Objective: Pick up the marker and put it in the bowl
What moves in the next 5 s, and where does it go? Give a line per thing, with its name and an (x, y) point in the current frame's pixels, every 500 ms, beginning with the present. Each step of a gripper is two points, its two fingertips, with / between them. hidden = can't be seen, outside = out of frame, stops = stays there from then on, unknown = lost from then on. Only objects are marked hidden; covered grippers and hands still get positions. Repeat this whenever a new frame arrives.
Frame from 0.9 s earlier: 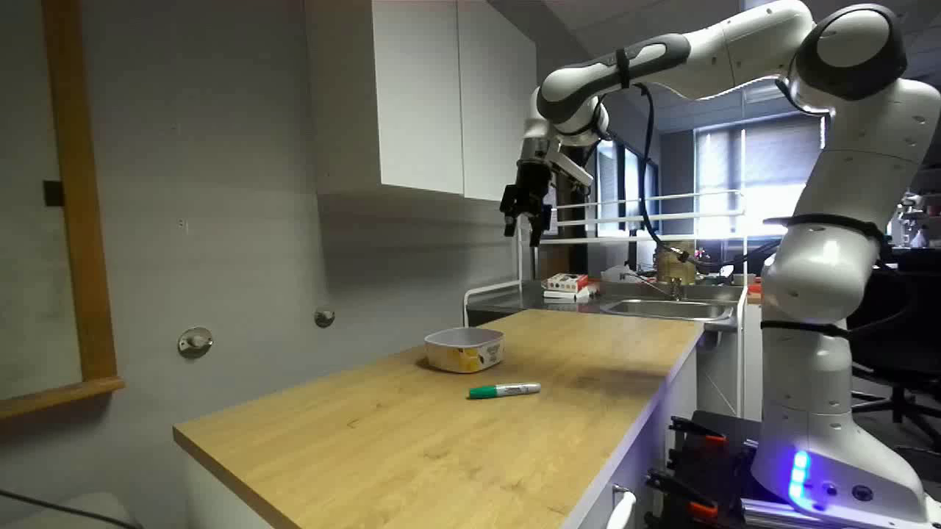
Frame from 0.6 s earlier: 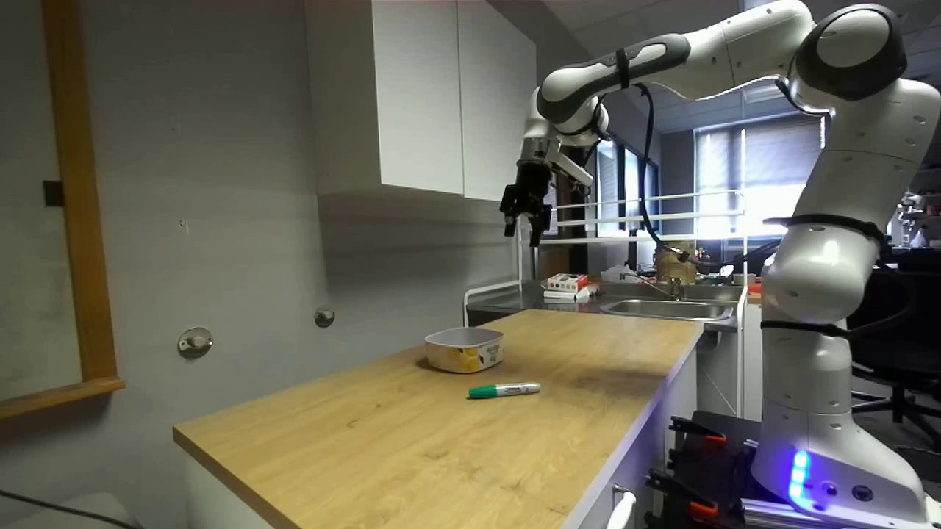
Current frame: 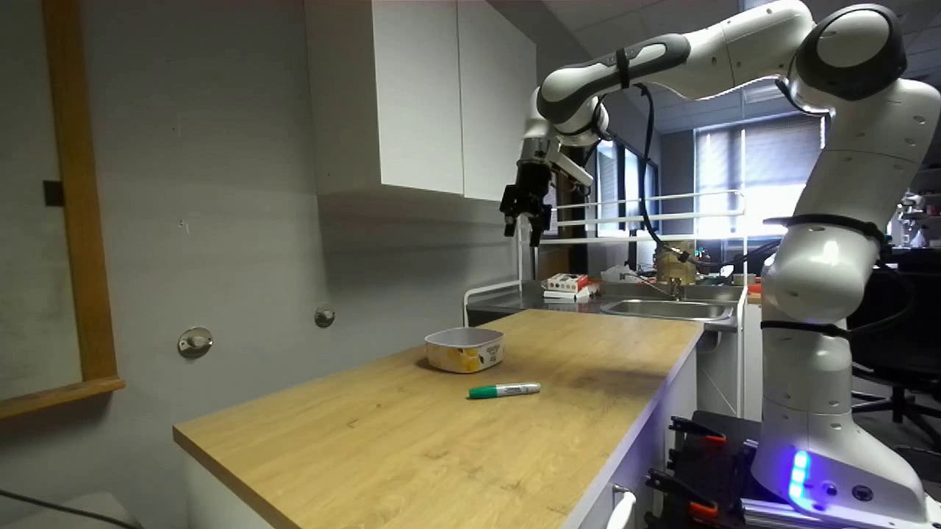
gripper: (533, 246)/(510, 237) (531, 252)/(508, 245) (538, 288)/(518, 291) (540, 322)/(525, 335) (543, 340)/(534, 359) (544, 339)/(535, 358) (545, 357)/(539, 377) (530, 376)/(527, 398) (516, 374)/(516, 395) (507, 373)/(510, 391) (510, 383)/(514, 398)

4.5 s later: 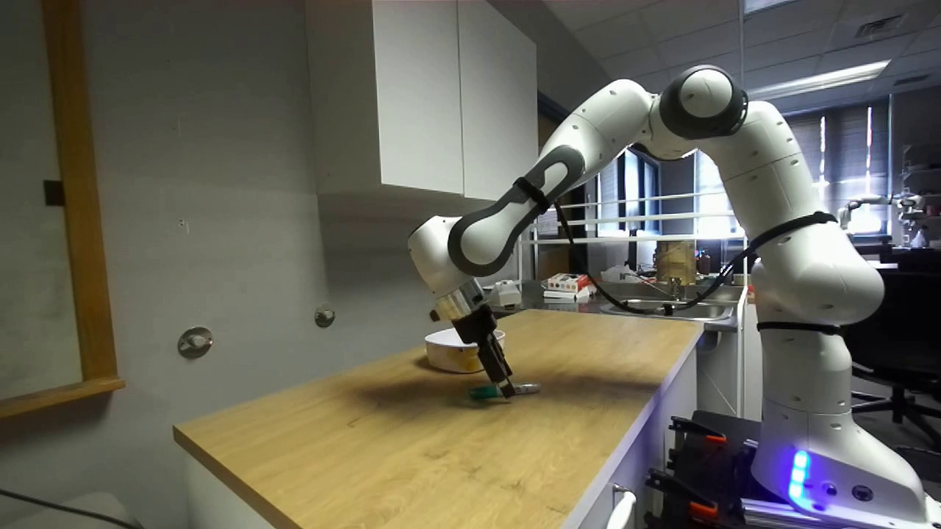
green-capped marker: (504, 391) (503, 387) (501, 383) (497, 374) (488, 353) (476, 323) (456, 299) (442, 291) (450, 289) (470, 317) (479, 334)
gripper: (507, 374)/(510, 392) (510, 383)/(514, 398) (511, 389)/(512, 394) (511, 391)/(512, 393) (503, 380)/(503, 382) (487, 337)/(487, 339) (466, 307)/(466, 309) (448, 306)/(447, 307) (458, 302)/(457, 303) (478, 326)/(478, 327) (486, 332)/(482, 337)

